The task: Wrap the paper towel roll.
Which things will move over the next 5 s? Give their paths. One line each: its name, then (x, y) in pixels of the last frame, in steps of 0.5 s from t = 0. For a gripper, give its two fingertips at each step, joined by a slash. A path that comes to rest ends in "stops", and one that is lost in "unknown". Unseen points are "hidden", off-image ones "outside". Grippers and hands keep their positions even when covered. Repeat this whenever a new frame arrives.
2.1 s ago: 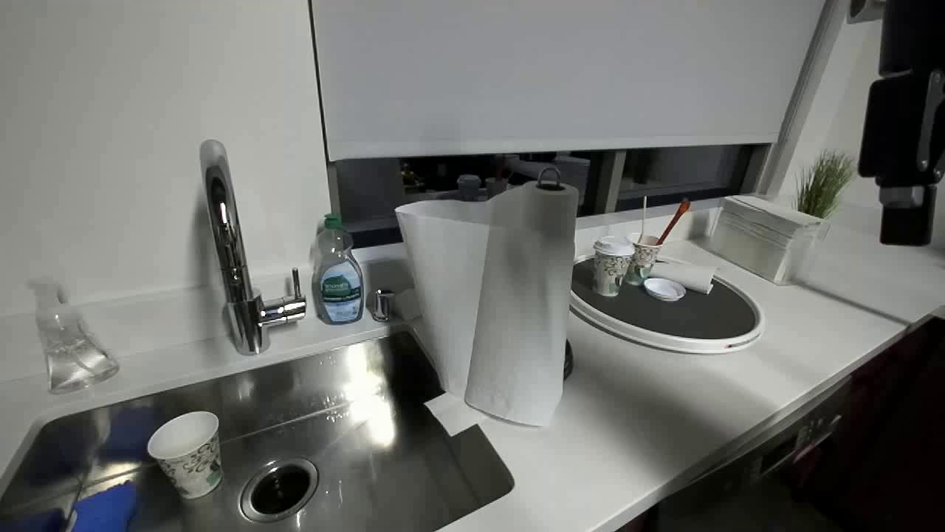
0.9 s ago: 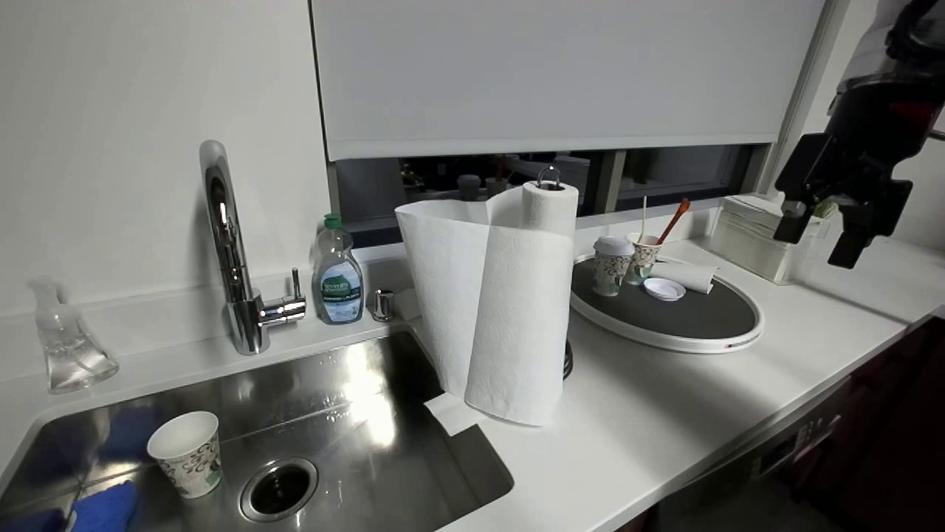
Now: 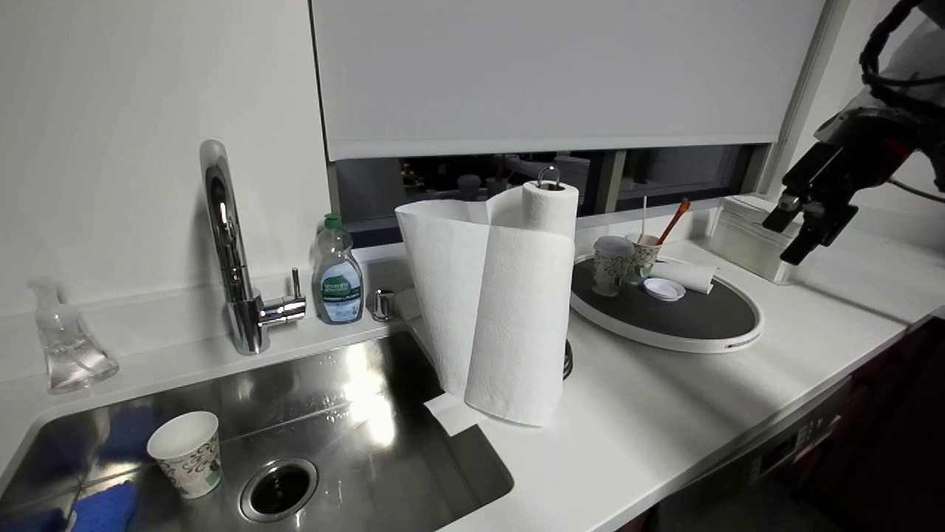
white paper towel roll: (502, 296) (502, 296) (502, 296) (502, 296) (502, 296) (502, 296) (501, 296) (499, 296) (516, 286) (553, 274) (577, 270)
gripper: (787, 263)/(772, 233) (734, 263)/(732, 228) (715, 262)/(712, 225) (641, 283)/(643, 247) (598, 299)/(600, 268) (579, 306)/(578, 281) (560, 295)/(560, 280) (560, 290)/(560, 289) (589, 250)/(589, 250) (658, 227)/(658, 226) (690, 216)/(690, 216)

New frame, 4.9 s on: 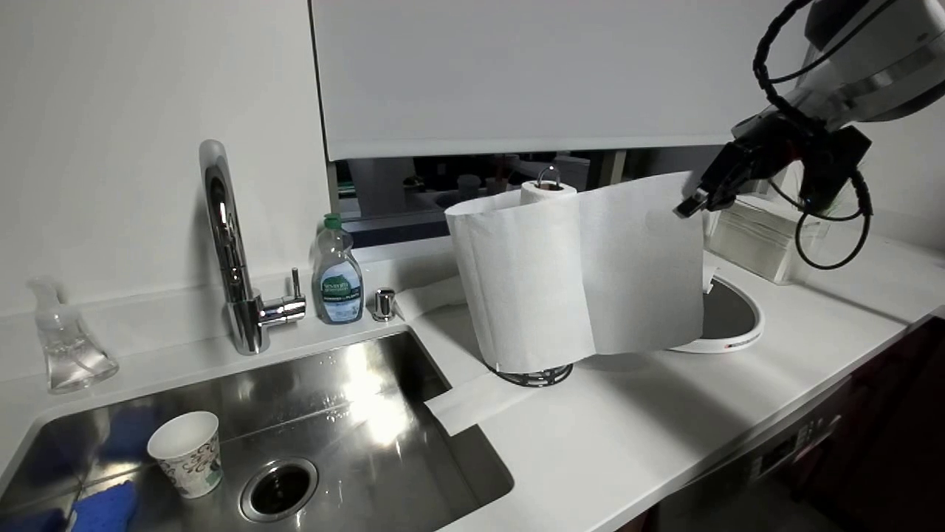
white paper towel roll: (573, 272) (587, 264) (604, 259) (630, 266) (655, 273) (679, 279) (669, 273) (625, 265) (610, 266) (588, 256) (571, 253)
gripper: (683, 218)/(683, 217) (712, 213)/(711, 213) (734, 212)/(734, 212) (773, 227)/(773, 226) (825, 249)/(824, 248) (861, 261)/(861, 261) (850, 235)/(850, 234) (749, 197)/(749, 196) (722, 199)/(721, 199) (634, 159)/(634, 158) (614, 157)/(614, 156)

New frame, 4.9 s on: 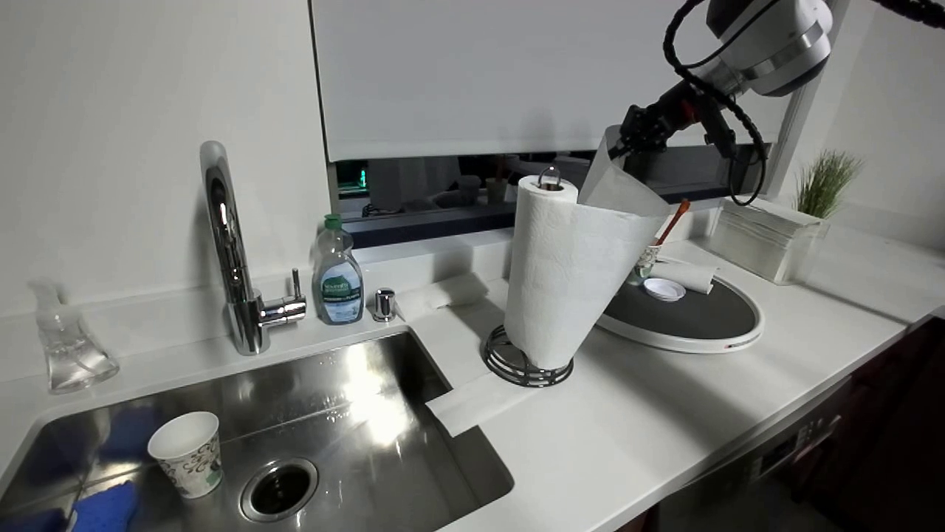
white paper towel roll: (573, 253) (566, 254) (561, 255) (556, 256) (545, 252) (536, 250) (531, 248) (525, 251) (519, 258) (523, 264) (533, 263)
gripper: (611, 159)/(610, 159) (584, 157)/(584, 157) (529, 168)/(529, 168) (527, 167)/(526, 167) (492, 164)/(491, 163) (475, 171)/(475, 171) (457, 168)/(457, 168) (448, 182)/(448, 182) (447, 221)/(448, 220) (476, 235)/(476, 235) (499, 212)/(499, 212)

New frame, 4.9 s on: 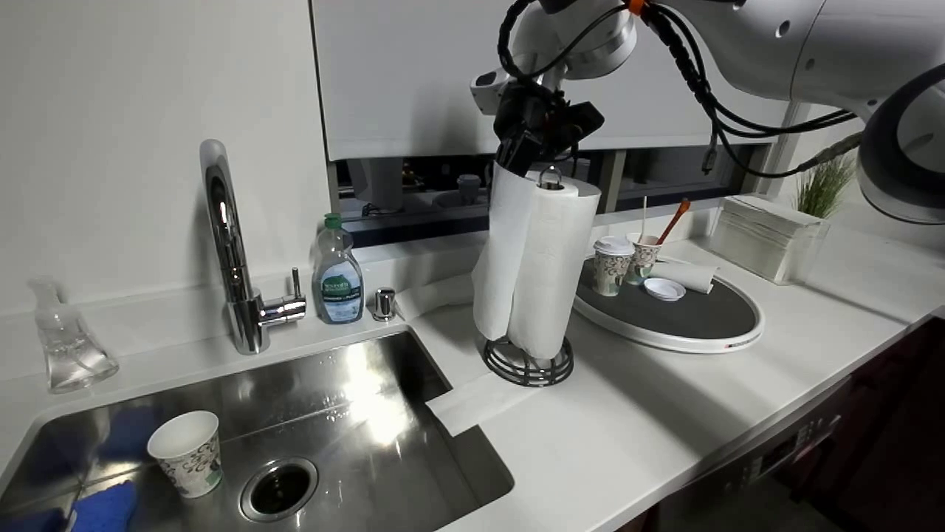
white paper towel roll: (534, 263) (527, 261) (526, 260) (512, 256) (514, 259) (547, 263) (559, 257) (564, 254) (542, 263) (540, 272) (538, 281)
black wire paper towel holder: (536, 307) (536, 307) (536, 307) (536, 308) (534, 313) (553, 307) (558, 304) (559, 303) (542, 309) stops
folded white paper strip: (481, 400) (481, 400) (481, 400) (484, 403) (493, 412) (495, 412) (495, 412) (495, 412) (495, 412) (496, 417) (497, 422)
gripper: (497, 214)/(498, 214) (490, 213)/(491, 213) (486, 212)/(486, 212) (480, 215)/(480, 215) (491, 232)/(491, 232) (546, 233)/(546, 232) (558, 250)/(558, 249) (537, 258)/(537, 258) (524, 244)/(524, 244) (534, 244)/(534, 243) (561, 265)/(561, 265)

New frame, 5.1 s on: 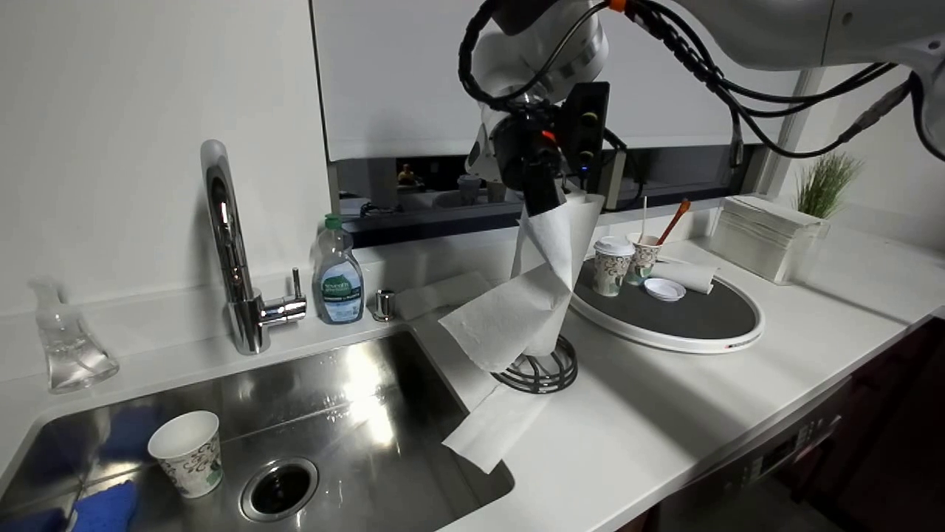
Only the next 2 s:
white paper towel roll: (537, 282) (540, 282) (542, 285) (559, 303) (570, 364)
gripper: (562, 266)/(562, 266) (562, 250)/(561, 250) (598, 269)/(595, 261) (593, 277)/(576, 245) (597, 250)/(575, 231)

